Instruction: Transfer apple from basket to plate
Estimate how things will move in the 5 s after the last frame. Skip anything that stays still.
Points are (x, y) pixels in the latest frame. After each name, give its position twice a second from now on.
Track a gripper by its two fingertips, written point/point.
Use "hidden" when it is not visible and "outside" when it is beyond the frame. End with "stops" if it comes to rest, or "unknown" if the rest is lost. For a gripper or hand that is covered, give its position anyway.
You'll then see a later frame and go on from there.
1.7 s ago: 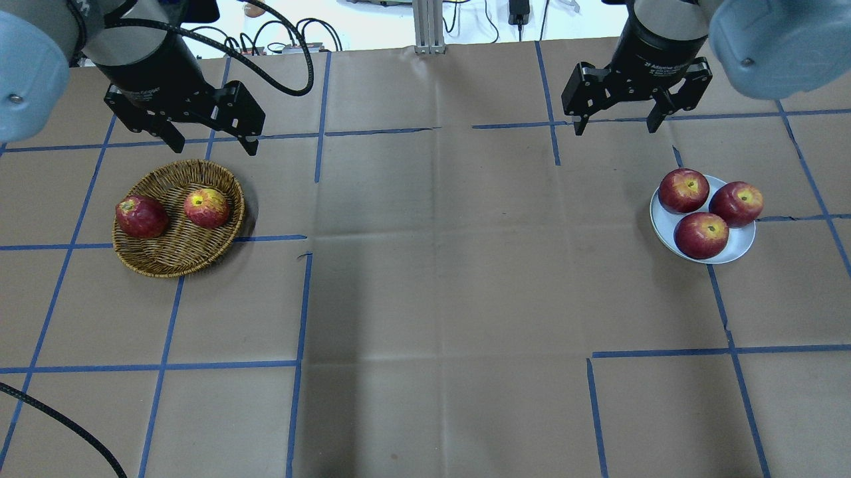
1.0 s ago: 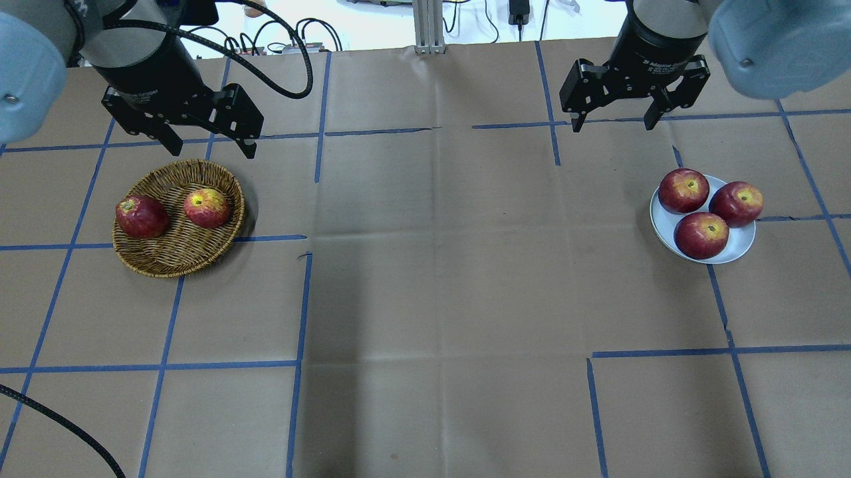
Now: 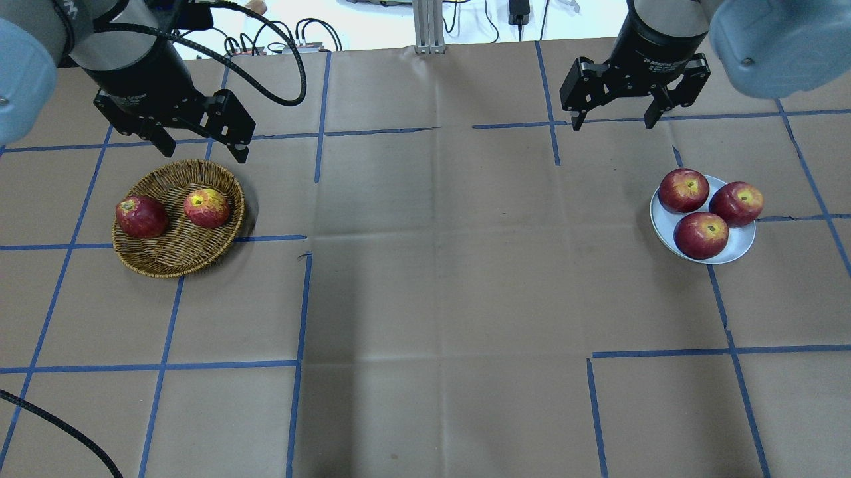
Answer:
red-yellow apple: (206, 208) (206, 208) (206, 208) (206, 208) (206, 208) (210, 198) (214, 187) (333, 204) (411, 220) (426, 225) (427, 226)
robot's left gripper: (174, 152)/(241, 157) (147, 150)/(205, 156) (147, 168)/(197, 174) (170, 191)/(213, 195) (184, 205)/(225, 207) (192, 209)/(219, 210) (204, 191)/(232, 191) (324, 203)/(353, 203) (403, 221)/(430, 221) (412, 228)/(439, 228) (402, 224)/(443, 226)

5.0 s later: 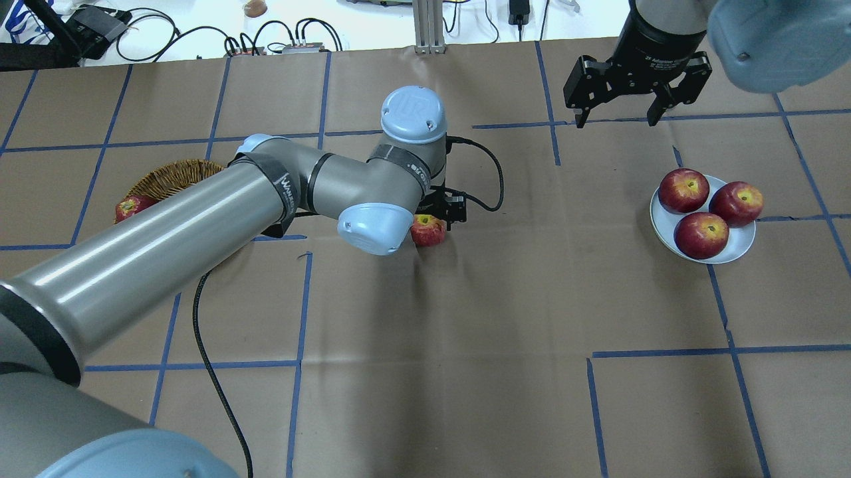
red-yellow apple: (427, 226) (427, 226) (427, 226) (427, 226) (427, 226) (427, 226) (427, 226) (427, 224) (446, 201) (536, 154) (663, 129)
robot's left gripper: (402, 224)/(443, 226) (333, 192)/(389, 192) (209, 199)/(279, 200) (168, 208)/(243, 211) (165, 209)/(241, 212) (168, 210)/(243, 214) (173, 211)/(246, 215) (163, 203)/(237, 208) stops
robot's right gripper: (581, 122)/(647, 121) (581, 121)/(647, 119) (565, 122)/(629, 120) (489, 132)/(549, 132) (422, 165)/(474, 164) (401, 193)/(448, 192) (408, 221)/(454, 219) (410, 228)/(450, 227) (423, 203)/(452, 202) (519, 150)/(550, 148) (653, 129)/(685, 123)

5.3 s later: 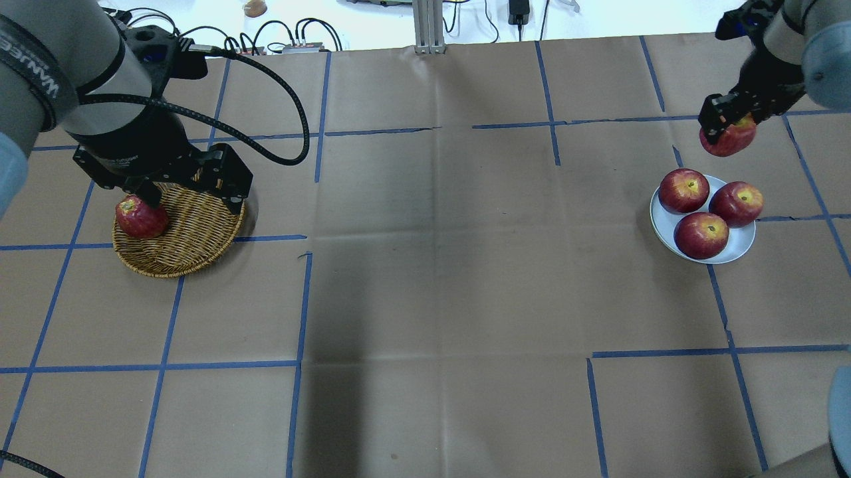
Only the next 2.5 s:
red-yellow apple: (727, 133) (736, 178) (726, 191) stops
robot's right gripper: (710, 139)/(740, 131) (720, 186)/(749, 180) (716, 190)/(748, 183) (718, 164)/(769, 152) (702, 125)/(761, 112) (626, 135)/(691, 124)

